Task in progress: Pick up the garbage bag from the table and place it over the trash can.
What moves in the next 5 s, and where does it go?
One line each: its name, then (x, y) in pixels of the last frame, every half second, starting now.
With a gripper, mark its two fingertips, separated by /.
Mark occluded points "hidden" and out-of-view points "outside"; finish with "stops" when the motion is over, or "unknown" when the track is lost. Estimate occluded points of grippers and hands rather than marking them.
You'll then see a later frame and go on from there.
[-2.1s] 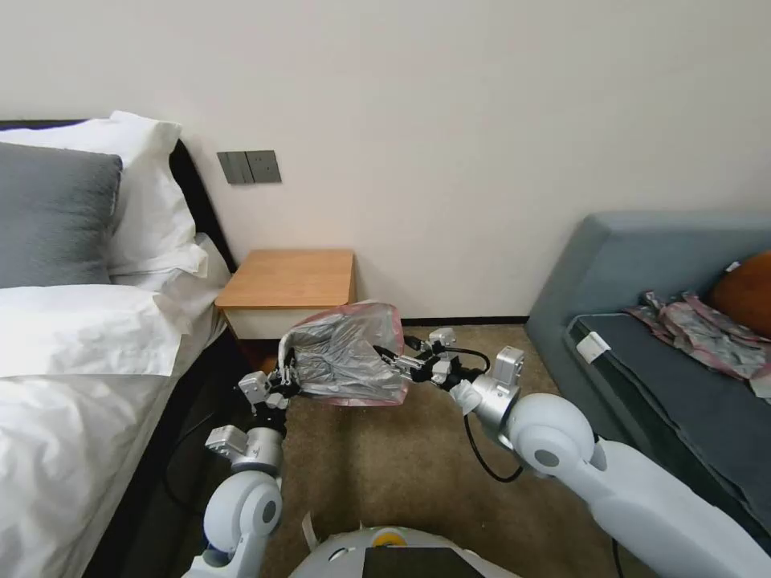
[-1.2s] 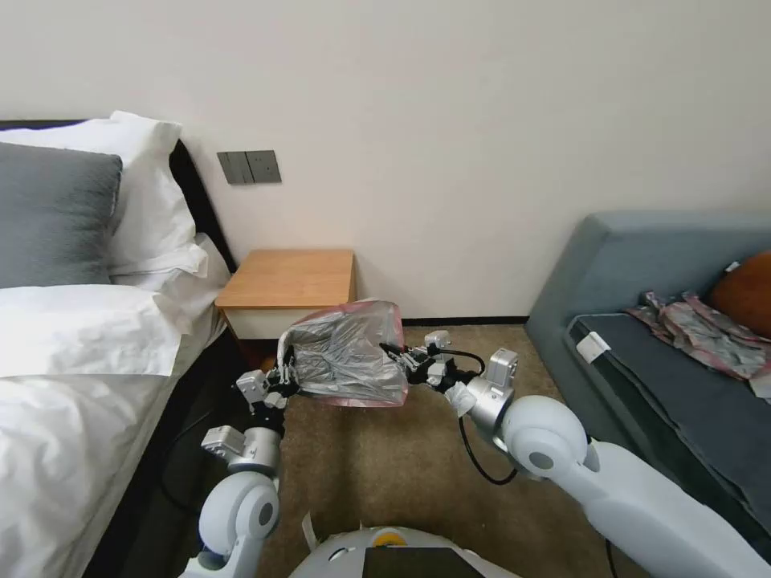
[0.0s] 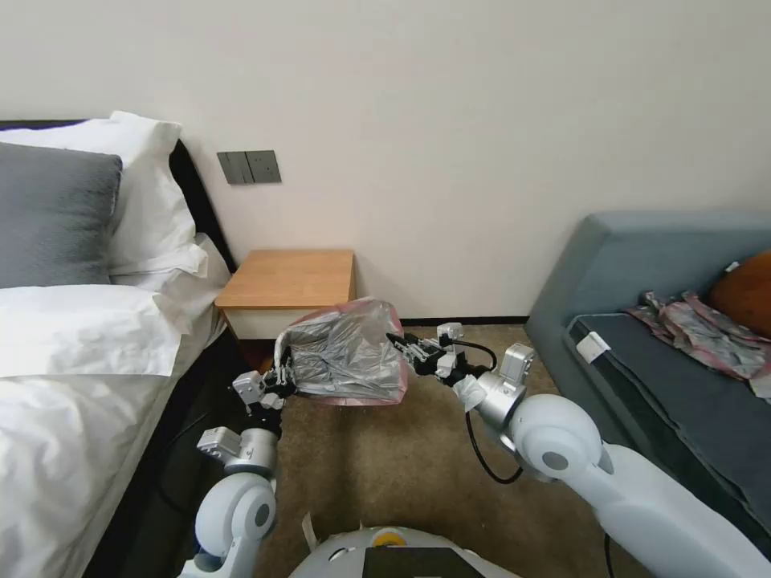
robot's right gripper: (396, 333)/(387, 336) (402, 332)/(375, 342) (395, 342)/(361, 358) (394, 340)/(361, 355) (394, 340)/(362, 353) (381, 339)/(366, 343) (371, 339)/(371, 339) (379, 328)/(379, 328) (393, 318)/(392, 318) (399, 313)/(399, 313) (398, 330)/(398, 330)

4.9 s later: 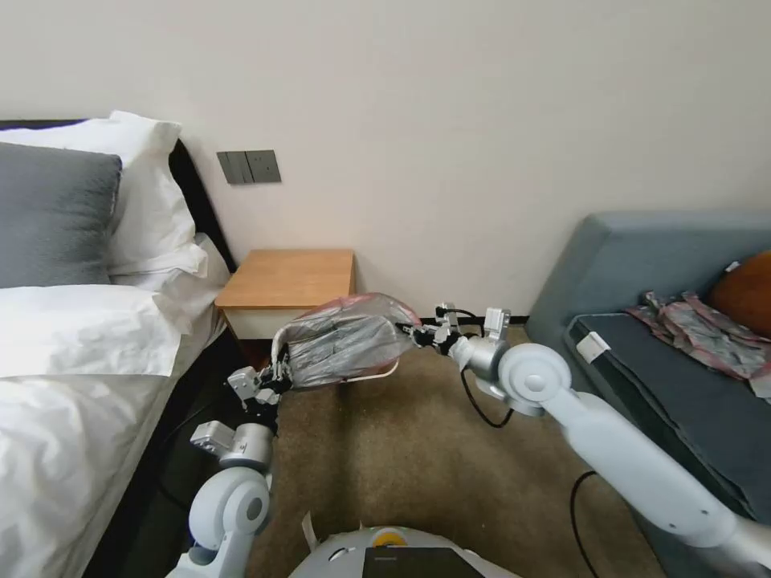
robot's right gripper: (396, 323)/(396, 323) (401, 342)/(401, 342) (394, 355)/(389, 355) (406, 343)/(386, 341) (406, 326)/(385, 323) (401, 313)/(386, 303) (397, 308)/(386, 299) (399, 311)/(384, 303) (396, 310)/(381, 302) (396, 298)/(391, 295) (394, 304)/(394, 304)

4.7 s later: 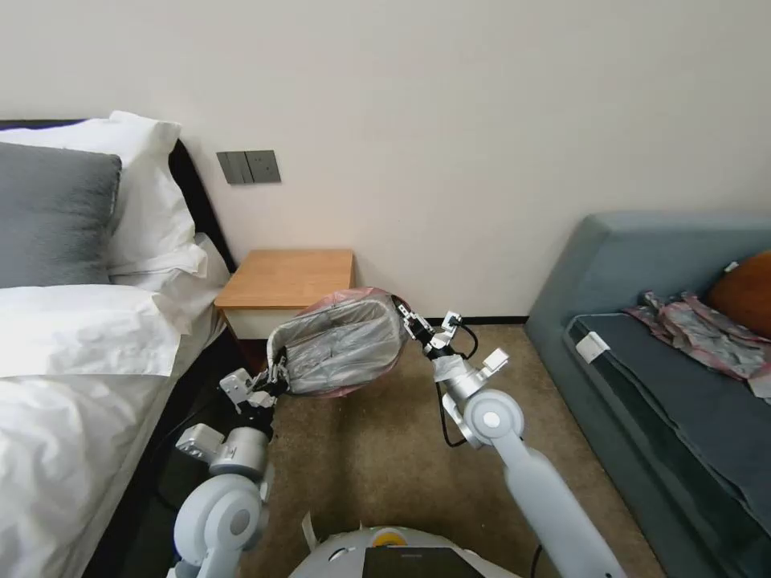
gray garbage bag with pink trim: (340, 343) (340, 344) (341, 344) (343, 344) (345, 344) (350, 344) (354, 343) (360, 340) (351, 350) (369, 368) (365, 368)
white trash can: (334, 346) (336, 344) (338, 343) (339, 344) (343, 343) (346, 343) (349, 342) (353, 340) (346, 350) (365, 368) (361, 368)
robot's left gripper: (281, 349)/(283, 348) (282, 345)/(284, 343) (287, 346)/(288, 344) (291, 344)/(293, 342) (296, 347)/(298, 344) (295, 348)/(297, 347) (298, 347)/(299, 345) (301, 348)/(303, 347) (295, 351)/(297, 350) (316, 352)/(318, 352) (315, 350)/(317, 349)
robot's right gripper: (395, 299)/(393, 297) (393, 313)/(393, 313) (390, 318)/(390, 318) (390, 327)/(390, 327) (392, 327)/(389, 328) (415, 329)/(399, 329) (422, 335)/(416, 321) (433, 335)/(433, 320) (459, 311)/(454, 301) (402, 310)/(382, 335) (334, 346)/(332, 357)

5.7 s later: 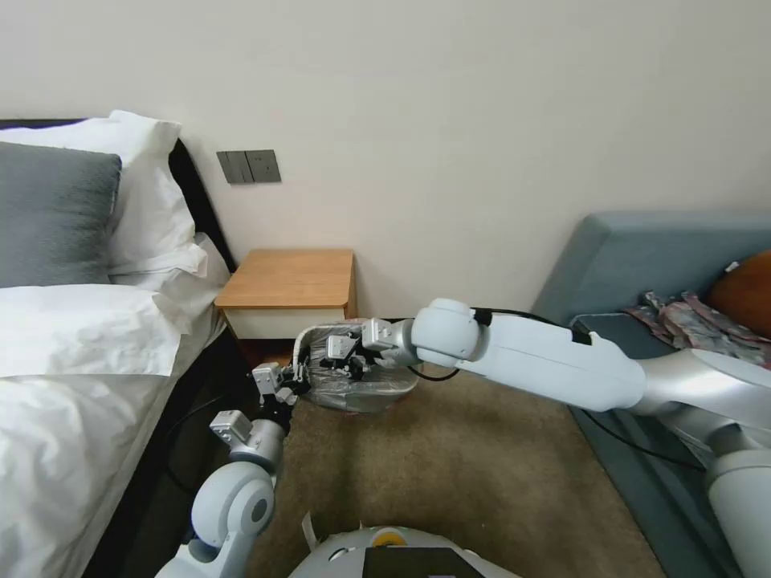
gray garbage bag with pink trim: (360, 367) (361, 366) (361, 365) (361, 365) (361, 368) (360, 382) (362, 406) (374, 428) (379, 436) stops
white trash can: (357, 367) (357, 366) (358, 365) (358, 364) (358, 367) (356, 381) (358, 405) (369, 428) (374, 436) stops
robot's left gripper: (306, 347)/(308, 347) (306, 346)/(308, 345) (307, 344)/(309, 344) (307, 344)/(309, 343) (304, 349)/(306, 349) (304, 371)/(306, 370) (309, 399)/(311, 398) (321, 418)/(323, 417) (328, 422)/(330, 422) (322, 422)/(334, 419) (305, 423)/(338, 414)
robot's right gripper: (320, 367)/(320, 367) (333, 368)/(333, 368) (342, 367)/(342, 367) (342, 362)/(342, 362) (339, 355)/(338, 355) (358, 317)/(358, 317) (425, 320)/(408, 328) (474, 337)/(433, 345) (489, 344)/(445, 349) stops

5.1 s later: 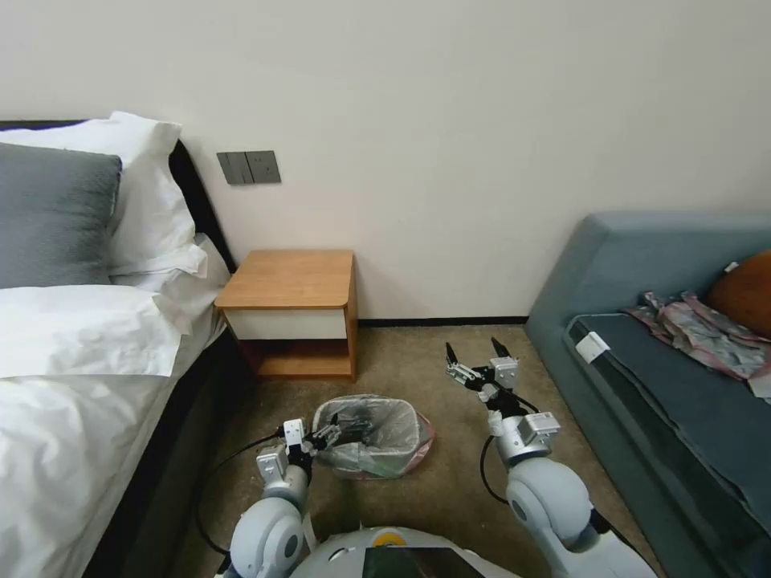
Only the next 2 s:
robot's left gripper: (300, 422)/(337, 414) (265, 395)/(308, 390) (213, 412)/(265, 406) stops
robot's right gripper: (491, 340)/(447, 344) (497, 367)/(453, 370) (526, 385)/(478, 383) (549, 403)/(496, 399) (548, 402)/(495, 398)

